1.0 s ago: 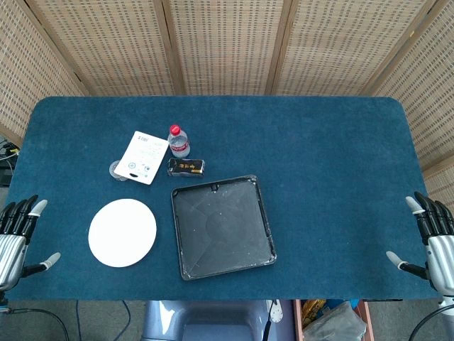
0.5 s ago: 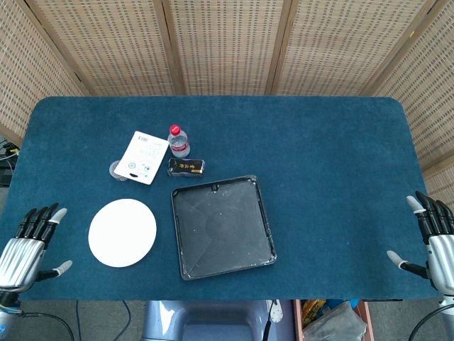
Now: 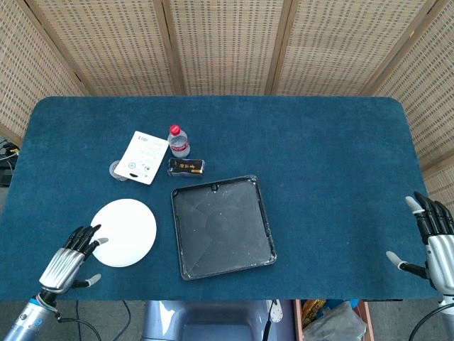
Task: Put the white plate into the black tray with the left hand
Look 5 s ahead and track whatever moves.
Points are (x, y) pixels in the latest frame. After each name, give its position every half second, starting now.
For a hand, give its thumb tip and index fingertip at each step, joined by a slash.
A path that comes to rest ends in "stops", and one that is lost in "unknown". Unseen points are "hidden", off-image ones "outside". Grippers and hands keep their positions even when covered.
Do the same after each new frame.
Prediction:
white round plate: (122, 233) (122, 233) (122, 233) (124, 226) (117, 206) (152, 196) (211, 210) (225, 219) (227, 222) stops
left robot hand: (100, 276)/(107, 239) (112, 272)/(118, 247) (113, 267)/(120, 243) (113, 259)/(117, 246) (104, 234)/(105, 224) (135, 223)/(136, 215) (193, 232)/(195, 225) (208, 240)/(215, 224) (210, 249)/(228, 208) (152, 239)/(165, 191) (82, 226)/(72, 172)

